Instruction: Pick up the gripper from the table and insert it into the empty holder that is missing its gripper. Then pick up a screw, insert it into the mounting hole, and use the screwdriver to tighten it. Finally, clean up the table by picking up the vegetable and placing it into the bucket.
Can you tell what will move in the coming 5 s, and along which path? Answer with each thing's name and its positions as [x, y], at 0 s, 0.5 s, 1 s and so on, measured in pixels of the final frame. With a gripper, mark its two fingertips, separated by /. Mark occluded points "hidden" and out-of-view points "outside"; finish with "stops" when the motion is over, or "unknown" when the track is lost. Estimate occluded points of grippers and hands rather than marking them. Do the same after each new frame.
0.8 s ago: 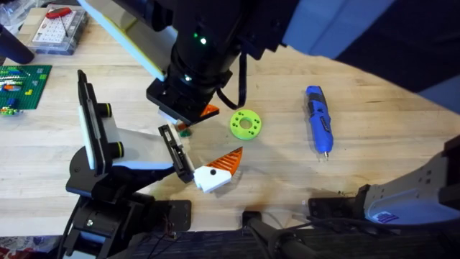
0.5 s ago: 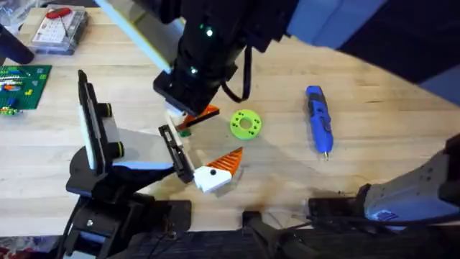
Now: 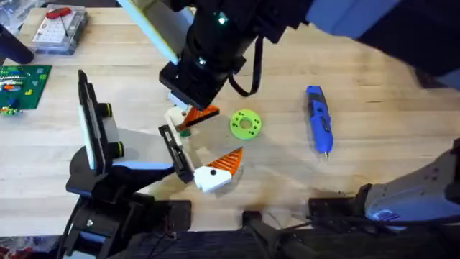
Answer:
right gripper: [186, 97]/[189, 101] [184, 100]/[187, 105] [183, 104]/[186, 108] [182, 106]/[185, 110] [182, 106]/[185, 111] [182, 107]/[185, 111] [181, 107]/[184, 112] [181, 108]/[184, 112] [181, 109]/[184, 113] [182, 109]/[185, 114] [182, 104]/[185, 117]

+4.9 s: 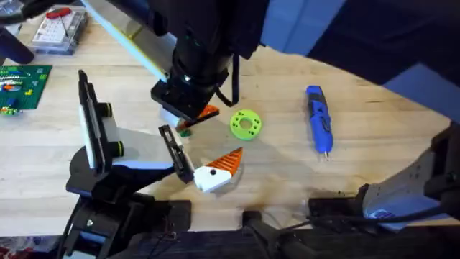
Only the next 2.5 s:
small black screw: hidden hidden hidden [184, 113] [187, 120] [192, 129]
left gripper: [219, 110]/[242, 147] [219, 110]/[242, 147] [219, 110]/[242, 147] [219, 110]/[242, 147] [223, 116]/[238, 140] [228, 124]/[233, 132]
right gripper: [182, 106]/[184, 117] [185, 99]/[188, 116] [188, 91]/[191, 114] [204, 82]/[209, 107] [209, 81]/[215, 105] [211, 81]/[217, 105]

